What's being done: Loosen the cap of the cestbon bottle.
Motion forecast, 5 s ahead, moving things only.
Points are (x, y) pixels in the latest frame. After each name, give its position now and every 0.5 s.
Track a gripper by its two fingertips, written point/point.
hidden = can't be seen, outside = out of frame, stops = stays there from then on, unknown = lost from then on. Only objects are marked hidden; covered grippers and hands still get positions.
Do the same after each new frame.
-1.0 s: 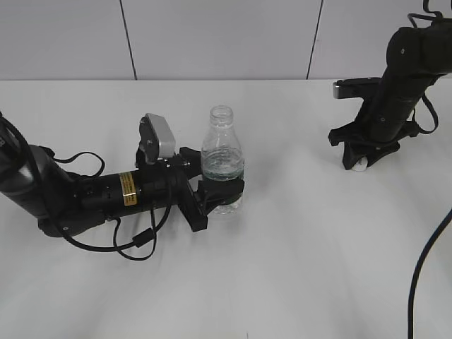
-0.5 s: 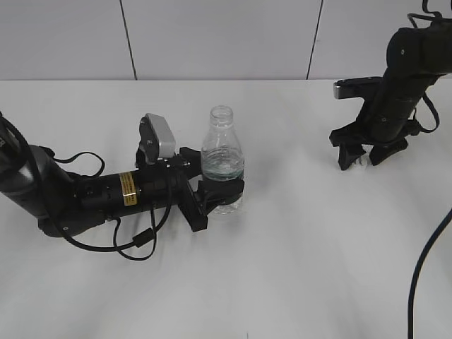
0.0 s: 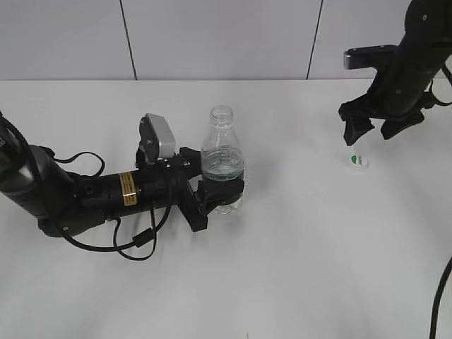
robot's left gripper: (230, 165)/(241, 182) (226, 170)/(240, 191) (227, 139)/(243, 160) (225, 73)/(245, 90) outside outside outside/(16, 18) outside/(25, 43) outside outside outside
robot's right gripper: (350, 143)/(381, 137) (353, 142)/(384, 135) (353, 143)/(384, 136) (353, 143)/(385, 136) (359, 121)/(392, 114) (363, 124)/(397, 118) (368, 132)/(403, 126) (401, 119)/(440, 115) (420, 86)/outside (428, 77)/outside (427, 74)/outside

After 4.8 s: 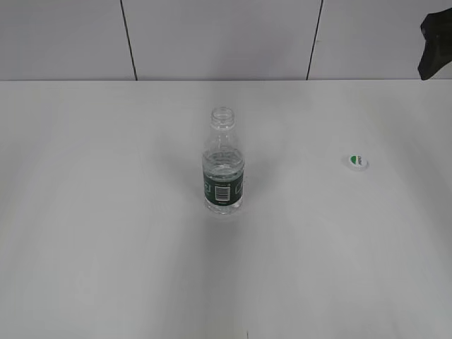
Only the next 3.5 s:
robot's right gripper: (427, 76)/outside (427, 73)/outside (439, 53)/outside outside outside stops

